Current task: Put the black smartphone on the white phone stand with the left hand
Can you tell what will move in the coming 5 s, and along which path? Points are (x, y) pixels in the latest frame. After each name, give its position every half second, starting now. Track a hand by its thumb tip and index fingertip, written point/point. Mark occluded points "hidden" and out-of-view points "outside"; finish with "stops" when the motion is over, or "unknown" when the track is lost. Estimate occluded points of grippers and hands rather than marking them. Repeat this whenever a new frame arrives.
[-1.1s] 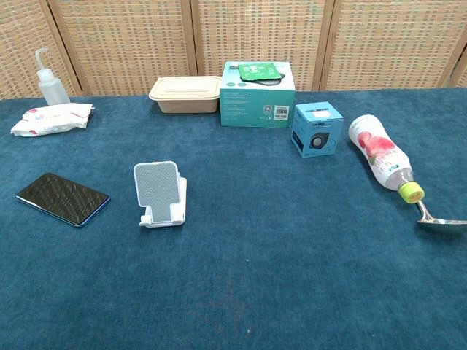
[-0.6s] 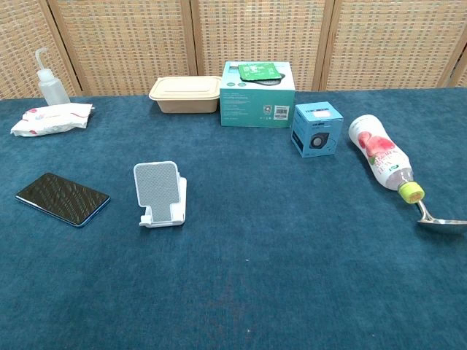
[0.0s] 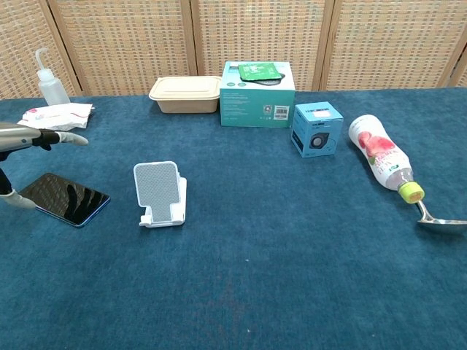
black smartphone: (63, 199) (63, 199) (63, 199) (63, 199) (61, 201) (58, 200) (53, 179) (51, 133) (94, 113) (130, 130) (141, 152)
silver five-fingered robot hand: (34, 206)/(88, 143) (44, 214)/(97, 155) (42, 221)/(94, 165) (42, 220)/(90, 175) (41, 221)/(78, 183) (40, 218)/(73, 183) (35, 197)/(69, 161) (29, 149)/(73, 113) (67, 119)/(124, 96) (103, 132)/(164, 123) (116, 157)/(178, 157)

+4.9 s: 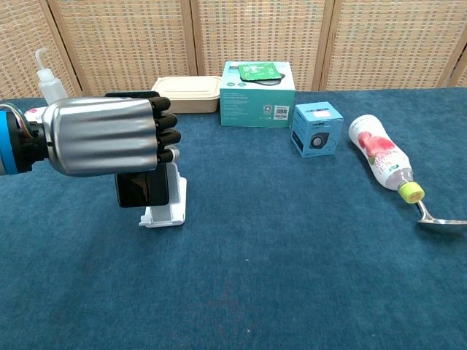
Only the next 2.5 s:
black smartphone: (139, 150) (150, 160) (155, 168) stops
silver five-fingered robot hand: (114, 155)/(176, 154) (127, 168)/(186, 168) (131, 177)/(190, 176) (113, 159)/(217, 137) (103, 131)/(204, 84) outside

